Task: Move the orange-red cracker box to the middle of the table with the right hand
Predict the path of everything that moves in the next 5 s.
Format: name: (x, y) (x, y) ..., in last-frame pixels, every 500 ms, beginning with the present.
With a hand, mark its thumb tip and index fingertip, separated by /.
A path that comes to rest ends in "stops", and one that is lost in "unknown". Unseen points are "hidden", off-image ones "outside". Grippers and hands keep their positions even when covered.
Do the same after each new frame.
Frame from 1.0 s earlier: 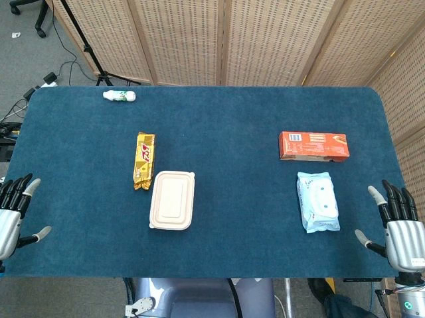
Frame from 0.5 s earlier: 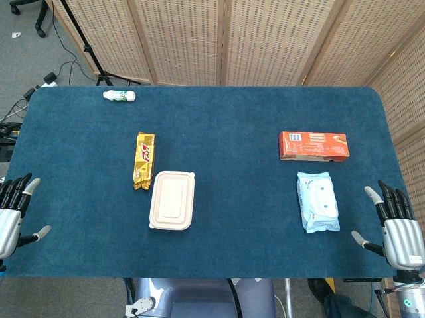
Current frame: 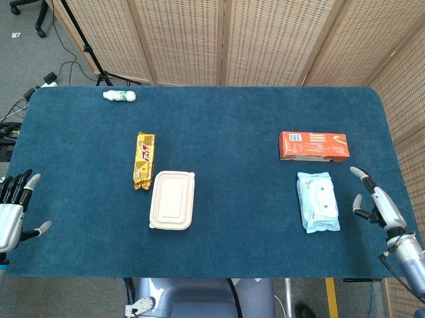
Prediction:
orange-red cracker box: (313, 146) (313, 146) (313, 146) (307, 145) (278, 143) (246, 147) (234, 148) (232, 148) (231, 149) (230, 155) (233, 177)
left hand: (50, 223)/(39, 175) (52, 217)/(41, 171) (53, 214)/(43, 168) (52, 213)/(41, 166) (52, 212)/(41, 166) (51, 212)/(40, 166) (51, 212)/(39, 165) (49, 211)/(37, 165) (48, 210)/(35, 164) (49, 210)/(37, 164) (52, 211)/(41, 165)
right hand: (360, 195)/(351, 168) (380, 148)/(380, 119) (359, 142)/(363, 122) (334, 144)/(336, 128) (310, 144)/(306, 129) (282, 150)/(273, 133) (270, 139)/(258, 126) (246, 134)/(234, 120) (232, 146)/(221, 131) (234, 154)/(221, 138) (244, 173)/(228, 159)

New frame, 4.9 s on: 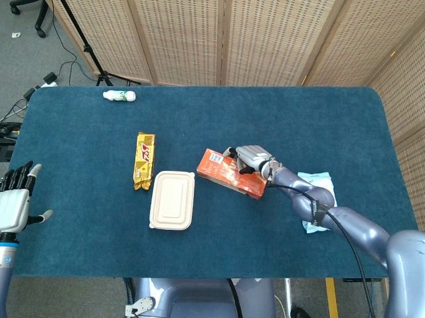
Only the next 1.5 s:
orange-red cracker box: (232, 174) (238, 193) stops
right hand: (240, 170)/(224, 155) (262, 186)/(244, 174) (274, 172)/(254, 152) (320, 193)/(321, 142)

